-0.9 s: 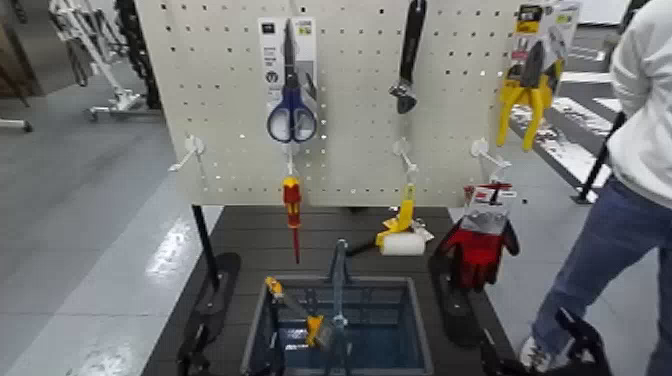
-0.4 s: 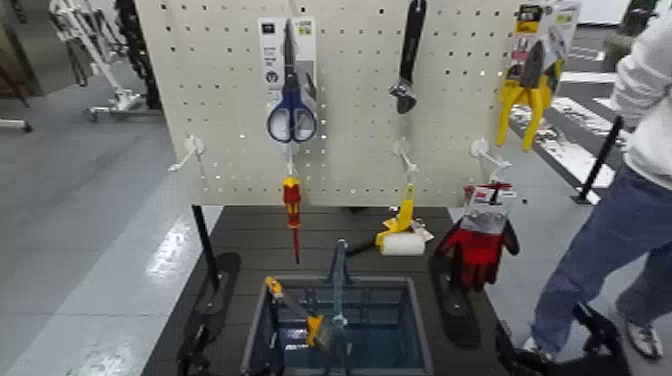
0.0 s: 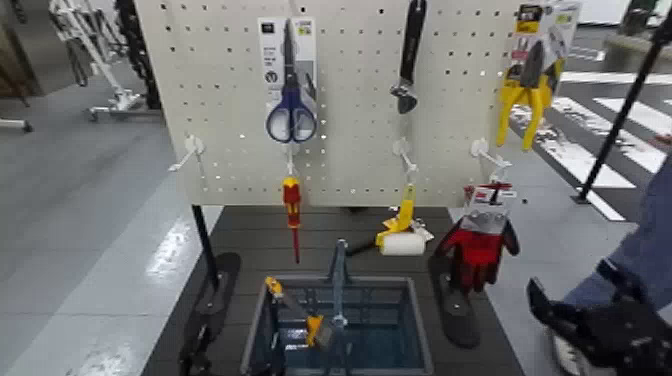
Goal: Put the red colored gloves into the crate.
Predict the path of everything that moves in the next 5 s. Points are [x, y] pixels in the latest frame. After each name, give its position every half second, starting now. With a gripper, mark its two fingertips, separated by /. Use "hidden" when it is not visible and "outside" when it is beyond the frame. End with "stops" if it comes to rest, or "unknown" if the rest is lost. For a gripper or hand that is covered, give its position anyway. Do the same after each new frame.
red and black gloves: [481, 236] [481, 236] [481, 236] [481, 236] [481, 236] [481, 236] [471, 229] [471, 228] [474, 227] [477, 225] [482, 220]
robot's right gripper: [533, 289]/[602, 269] [532, 250]/[586, 227] [514, 228]/[555, 203] [500, 221]/[535, 196] [485, 218]/[516, 192] [475, 216]/[504, 191] [470, 203]/[481, 193] [472, 200]/[475, 197] [474, 199]/[476, 197] [474, 198]/[476, 197] [480, 192]/[482, 190]

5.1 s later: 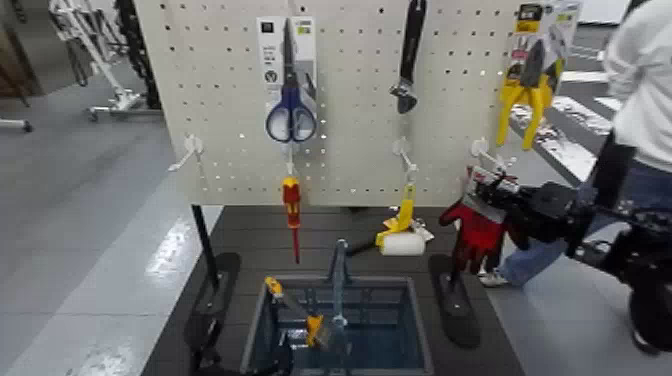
red and black gloves: [483, 218] [481, 220] [439, 250] [398, 289] [374, 314] [370, 324] [370, 340] stops
robot's right gripper: [482, 190]/[483, 188] [478, 189]/[479, 187] [439, 216]/[441, 214] [398, 256]/[400, 254] [370, 287]/[371, 285] [367, 296]/[369, 294] [363, 315]/[380, 294] [371, 323]/[397, 289] [422, 320]/[471, 291] [473, 356]/[544, 336] [472, 369]/[551, 346]

